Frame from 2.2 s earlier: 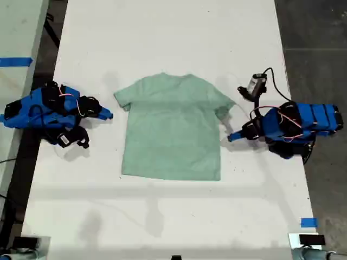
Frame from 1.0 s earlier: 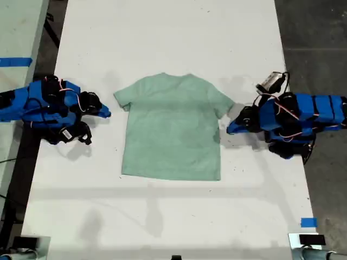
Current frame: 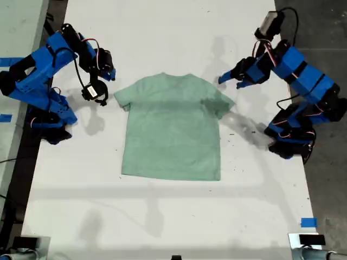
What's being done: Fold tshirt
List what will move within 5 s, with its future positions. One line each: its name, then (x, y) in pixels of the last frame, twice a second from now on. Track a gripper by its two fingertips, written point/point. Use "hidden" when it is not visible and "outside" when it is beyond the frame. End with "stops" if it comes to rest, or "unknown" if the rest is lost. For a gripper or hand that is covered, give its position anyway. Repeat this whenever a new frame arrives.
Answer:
left gripper: (114, 79)/(110, 80) (114, 81)/(110, 82) (114, 82)/(110, 82) (114, 82)/(110, 83) (115, 83)/(110, 84) (118, 85)/(111, 86) (130, 86)/(116, 86) (141, 87)/(121, 87) (137, 89)/(123, 89) (130, 92)/(125, 93) (134, 97)/(127, 96)
right gripper: (219, 82)/(237, 87) (218, 95)/(240, 101) (231, 103)/(234, 103) (227, 100)/(230, 100) (197, 90)/(202, 91) (169, 98)/(186, 100) (179, 97)/(197, 99) (190, 97)/(207, 98) (198, 99)/(213, 100) (206, 101)/(218, 102) (207, 105)/(221, 107)

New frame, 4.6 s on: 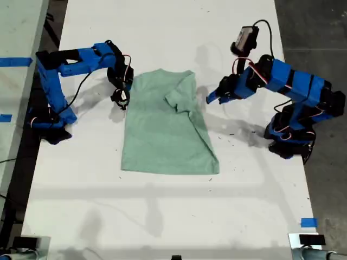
left gripper: (128, 93)/(126, 93) (136, 99)/(127, 97) (143, 105)/(129, 101) (151, 110)/(130, 105) (143, 124)/(122, 117) (137, 134)/(116, 128) (137, 135)/(116, 129) (137, 135)/(117, 129) (137, 135)/(117, 129) (135, 143)/(116, 136) (133, 152)/(115, 144)
right gripper: (207, 101)/(220, 103) (207, 106)/(222, 108) (207, 111)/(224, 113) (207, 115)/(226, 118) (207, 136)/(224, 136) (205, 154)/(221, 151) (203, 152)/(211, 151) (196, 151)/(201, 151) (167, 150)/(182, 150) (166, 148)/(183, 147) (172, 145)/(189, 144)

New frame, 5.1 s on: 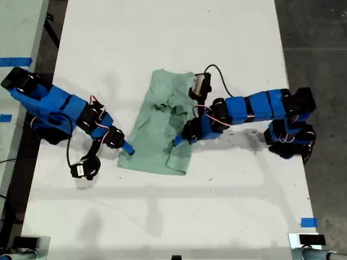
left gripper: (133, 153)/(115, 145) (134, 157)/(120, 150) (129, 155)/(124, 153) (139, 149)/(136, 148) (159, 153)/(153, 151) (164, 156)/(149, 149) (139, 147)/(120, 139) (127, 146)/(108, 139) (147, 154)/(130, 146) (154, 156)/(140, 151) (153, 156)/(145, 152)
right gripper: (173, 144)/(190, 143) (177, 148)/(193, 146) (179, 154)/(194, 151) (184, 152)/(198, 150) (188, 151)/(202, 151) (190, 152)/(204, 151) (193, 153)/(209, 152) (198, 155)/(216, 154) (174, 161)/(191, 158) (163, 165)/(179, 161) (169, 164)/(178, 162)

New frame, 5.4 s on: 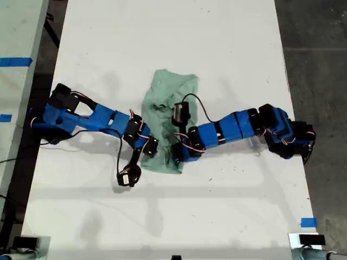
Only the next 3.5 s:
light green t-shirt: (169, 121) (169, 120) (169, 119) (168, 115) (166, 111) stops
left gripper: (152, 155)/(150, 154) (155, 136)/(152, 135) (157, 116)/(154, 116) (160, 100)/(158, 101) (162, 97)/(149, 92) (131, 80)/(117, 75) (122, 95)/(114, 93) (114, 110)/(111, 111)
right gripper: (175, 162)/(178, 162) (180, 144)/(182, 144) (185, 125)/(187, 125) (188, 109)/(190, 110) (177, 114)/(189, 110) (201, 103)/(220, 101) (212, 117)/(223, 117) (223, 131)/(227, 133)

